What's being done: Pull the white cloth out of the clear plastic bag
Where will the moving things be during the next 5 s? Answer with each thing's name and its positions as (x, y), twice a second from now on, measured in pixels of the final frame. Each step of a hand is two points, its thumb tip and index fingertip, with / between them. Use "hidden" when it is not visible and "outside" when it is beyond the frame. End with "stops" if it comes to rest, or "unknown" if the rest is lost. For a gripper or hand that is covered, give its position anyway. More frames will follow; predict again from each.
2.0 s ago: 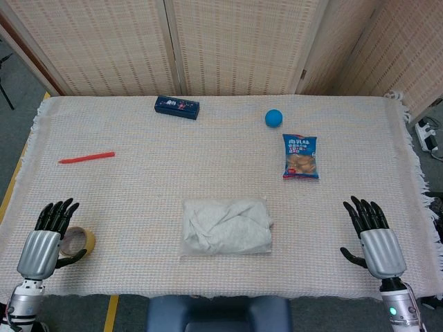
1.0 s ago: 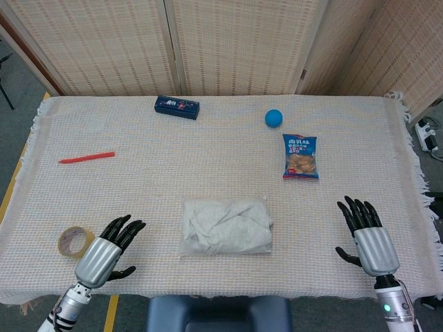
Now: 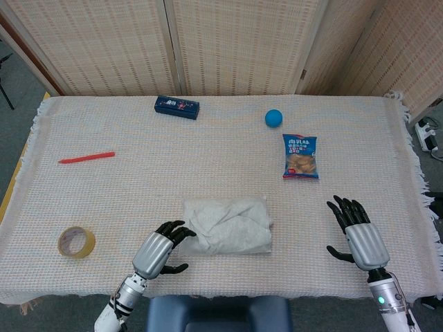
clear plastic bag: (226, 226) (226, 226) (226, 226) (226, 226) (226, 226) (227, 225) (227, 225) (223, 224) (221, 222) (225, 219) (230, 216)
left robot hand: (188, 265)/(196, 234) (194, 262)/(201, 233) (190, 255)/(195, 228) (191, 252)/(198, 221) (204, 251)/(213, 208) (208, 248)/(219, 209) (208, 246)/(215, 221) (200, 243)/(204, 224) (194, 241)/(198, 222) (195, 239)/(199, 219) (199, 238)/(203, 217)
right robot hand: (327, 247)/(327, 202) (318, 246)/(314, 211) (314, 244)/(309, 213) (309, 242)/(305, 212) (312, 237)/(309, 205) (316, 237)/(312, 205) (316, 238)/(312, 204) (299, 240)/(293, 216) (291, 231)/(285, 214) (283, 222)/(278, 205) (275, 221)/(265, 199)

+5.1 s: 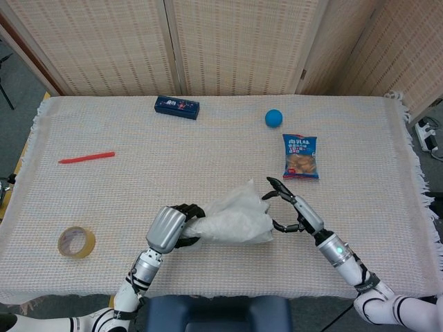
clear plastic bag: (230, 216) (233, 214) (232, 216) (230, 222) (232, 227) (234, 231) (235, 233) (234, 233) (233, 234) (232, 233) (231, 231)
white cloth: (232, 219) (235, 218) (233, 220) (232, 224) (234, 228) (237, 231) (238, 233) (236, 233) (235, 234) (234, 233) (233, 231)
left robot hand: (199, 237)/(204, 216) (203, 236)/(207, 215) (201, 235)/(206, 214) (200, 239)/(206, 216) (202, 243)/(208, 210) (194, 237)/(197, 206) (179, 221)/(180, 206) (170, 223)/(173, 204) (173, 241)/(178, 214) (176, 251)/(181, 225) (176, 259)/(181, 233)
right robot hand: (273, 221)/(262, 199) (271, 227)/(260, 195) (268, 230)/(261, 202) (269, 227)/(266, 210) (274, 224)/(272, 212) (279, 227)/(277, 217) (282, 232)/(280, 222) (280, 236)/(278, 226) (279, 238)/(278, 227) (277, 235)/(276, 224) (276, 232)/(275, 220)

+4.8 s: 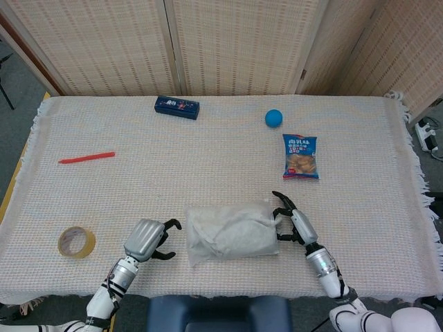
clear plastic bag: (231, 231) (230, 231) (230, 231) (230, 231) (231, 230) (231, 229) (229, 228) (226, 225) (216, 219) (192, 208) (172, 201)
white cloth: (233, 231) (233, 231) (233, 231) (233, 231) (233, 230) (233, 229) (236, 228) (248, 227) (273, 225) (300, 218) (314, 214)
left robot hand: (175, 254)/(181, 229) (176, 266)/(183, 240) (190, 272)/(196, 249) (190, 266)/(192, 252) (197, 264)/(195, 257) (196, 259)/(195, 255) (192, 254)/(191, 251) (182, 247)/(182, 244) (171, 235)/(170, 232) (147, 221)/(146, 219) (128, 217)/(127, 208)
right robot hand: (276, 232)/(275, 219) (276, 233)/(275, 221) (276, 232)/(276, 221) (276, 232)/(276, 221) (277, 230)/(276, 219) (276, 231)/(276, 220) (280, 229)/(280, 219) (296, 224)/(296, 214) (322, 217)/(321, 207) (347, 210)/(348, 199) (362, 207)/(365, 191)

